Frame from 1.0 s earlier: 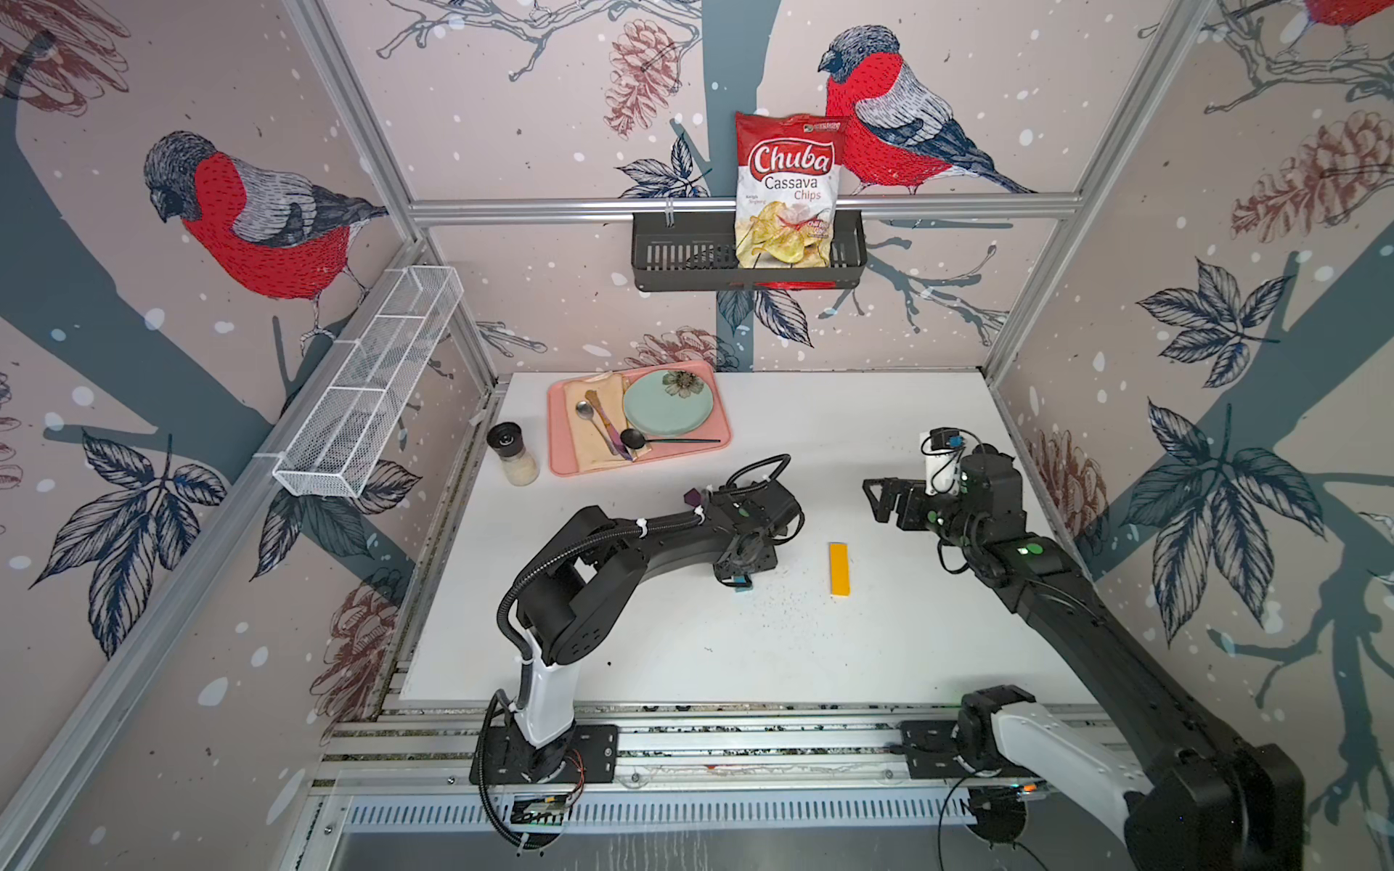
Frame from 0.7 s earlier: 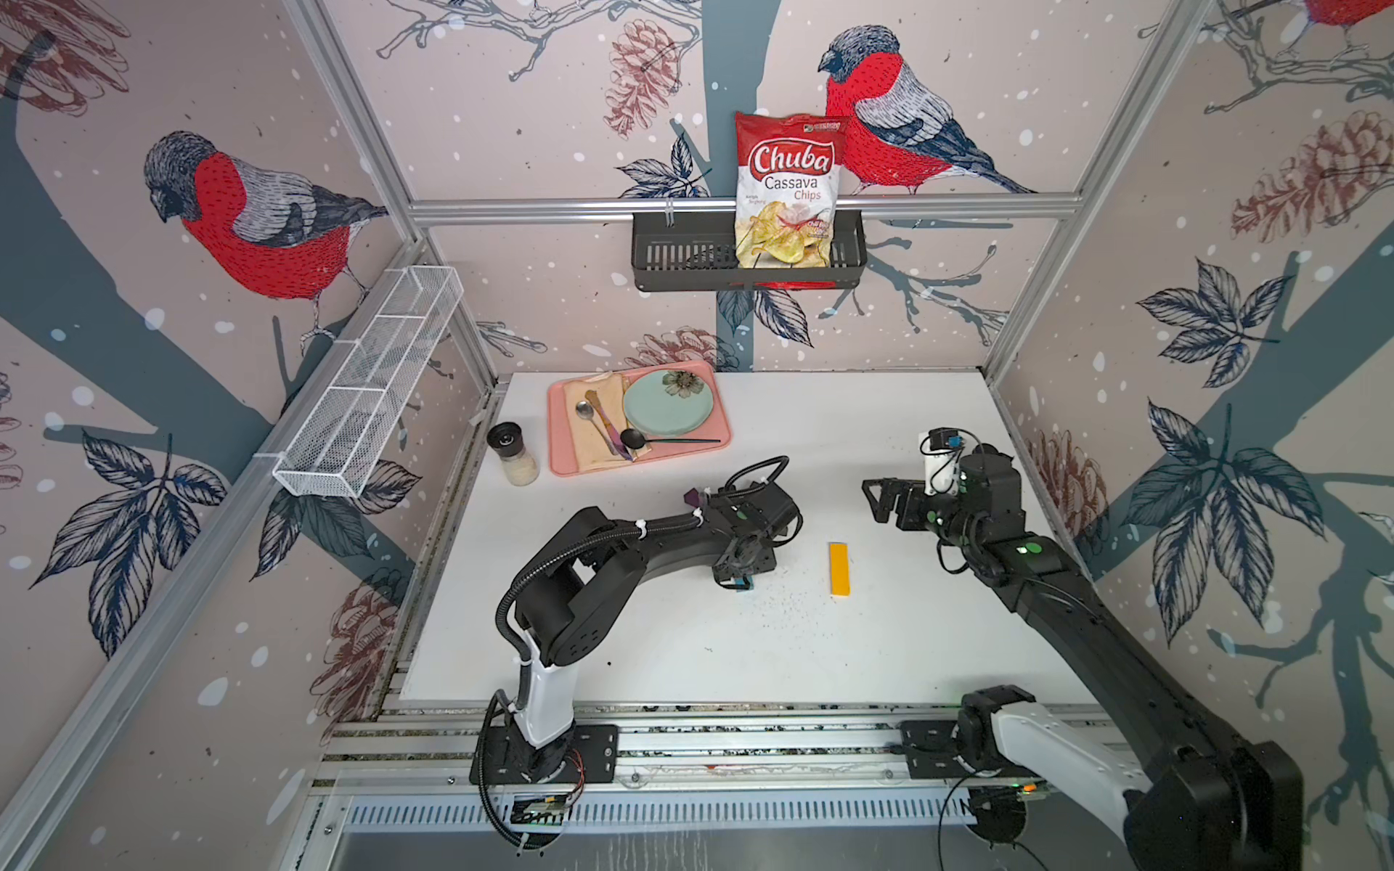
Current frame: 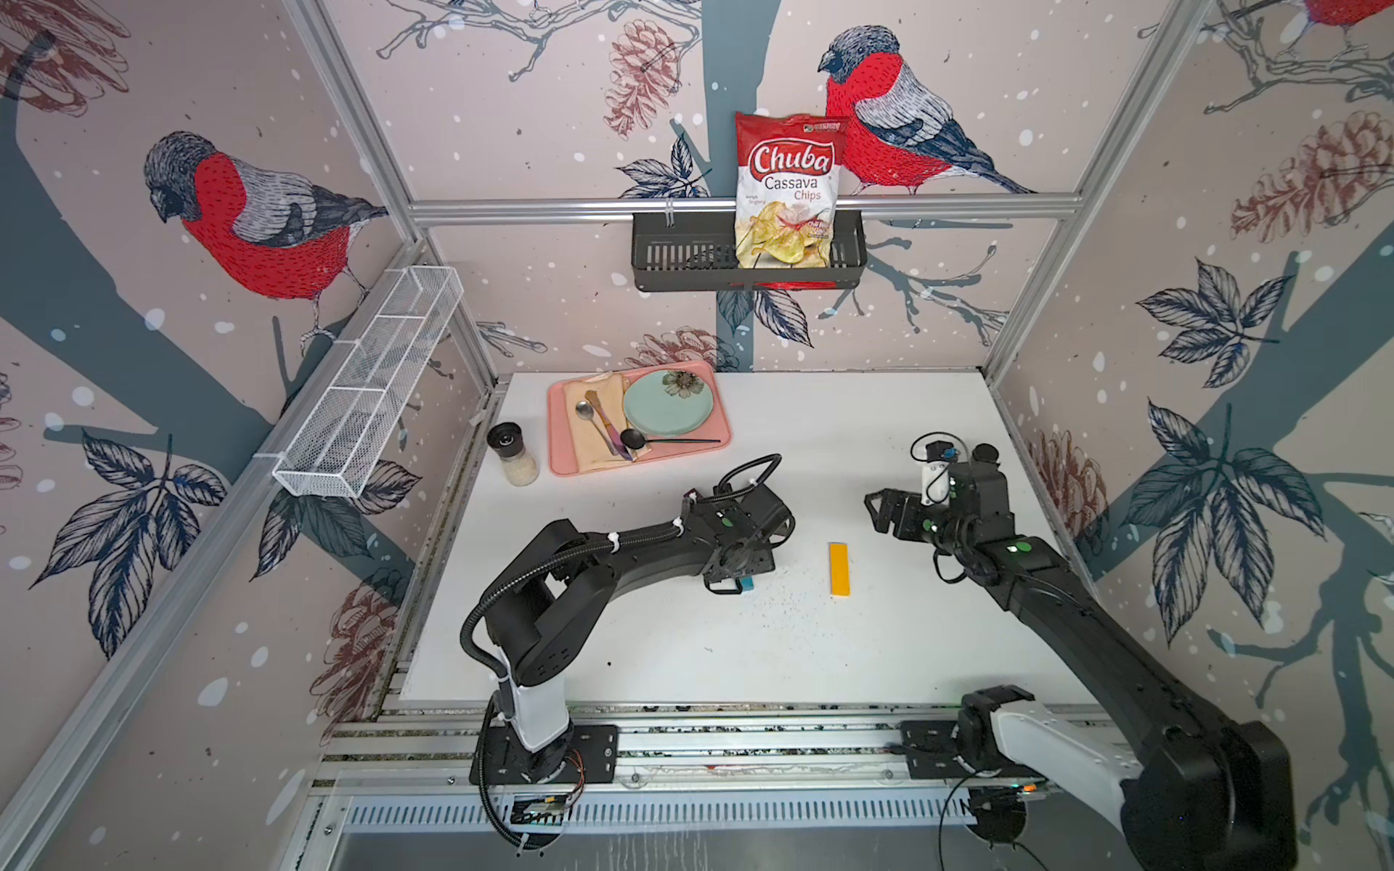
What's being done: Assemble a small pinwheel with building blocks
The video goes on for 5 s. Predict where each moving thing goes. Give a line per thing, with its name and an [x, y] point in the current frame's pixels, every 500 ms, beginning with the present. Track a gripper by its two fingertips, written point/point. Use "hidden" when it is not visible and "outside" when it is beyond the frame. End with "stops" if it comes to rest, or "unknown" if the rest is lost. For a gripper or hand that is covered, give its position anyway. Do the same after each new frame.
orange rectangular block: [839, 568] [839, 569] [839, 570] [829, 572] hidden hidden [752, 623] stops
robot's left gripper: [724, 563]/[761, 555] [712, 530]/[768, 534] [669, 526]/[722, 541] [668, 525]/[722, 539] [621, 514]/[672, 505] [600, 512]/[647, 498] [596, 525]/[643, 514] [598, 531]/[645, 519] stops
robot's right gripper: [867, 499]/[911, 505] [832, 556]/[870, 561] [825, 566]/[855, 568] [830, 568]/[842, 568] [795, 589]/[810, 585] [743, 629]/[759, 625] [741, 624]/[757, 622] stops

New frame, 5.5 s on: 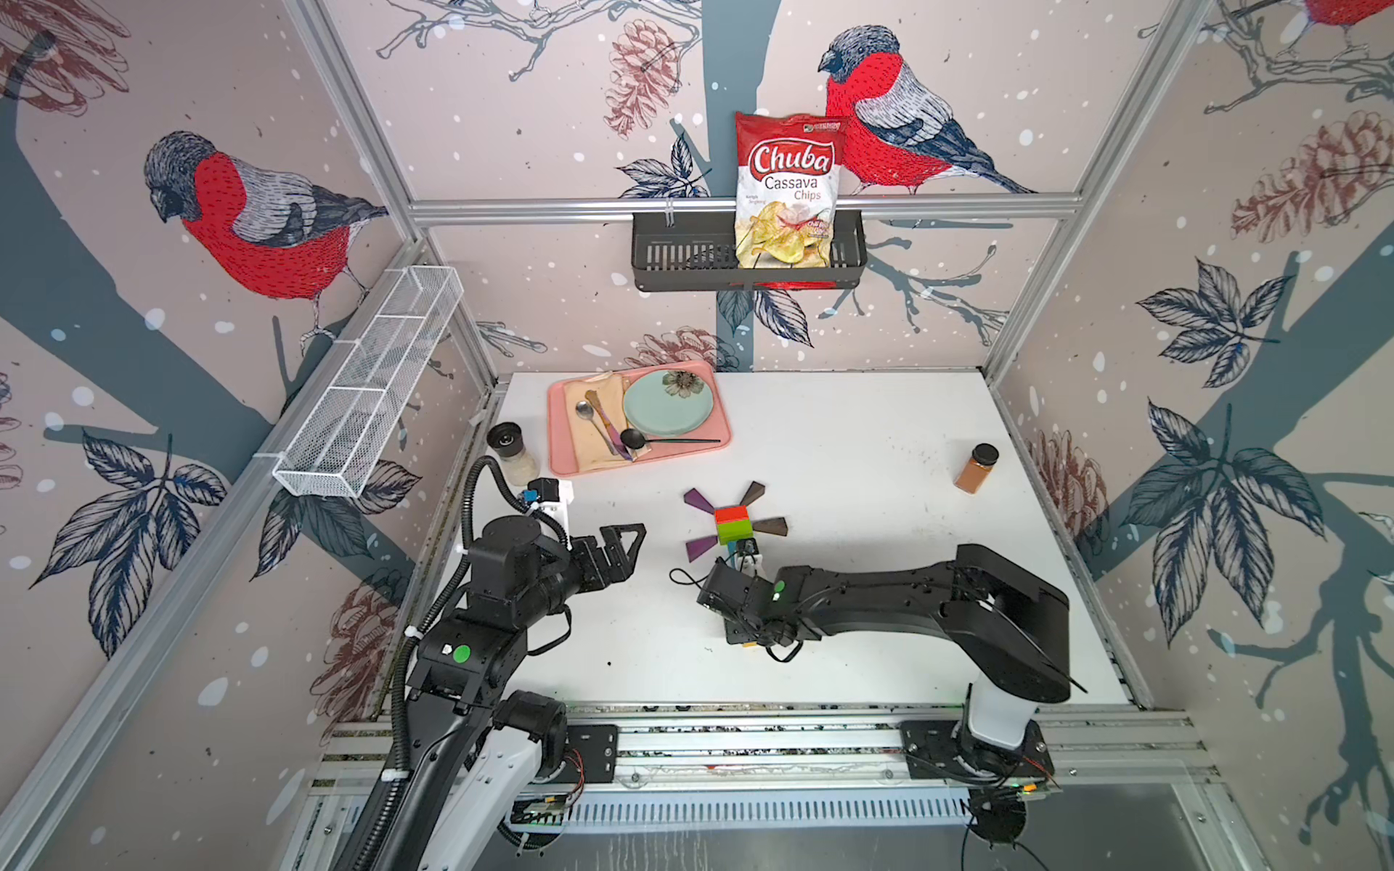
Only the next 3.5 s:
robot's left gripper: [596, 539]/[643, 528] [597, 539]/[643, 528] [597, 539]/[643, 528] [590, 526]/[638, 517] [541, 529]/[597, 516] [491, 542]/[545, 518] [524, 505]/[577, 495] [538, 489]/[591, 484]
robot's right gripper: [736, 619]/[754, 616] [733, 619]/[767, 615] [737, 620]/[768, 615] [713, 581]/[769, 569] [876, 480]/[935, 484] [928, 495]/[983, 508] [917, 483]/[970, 489] [916, 483]/[969, 489]

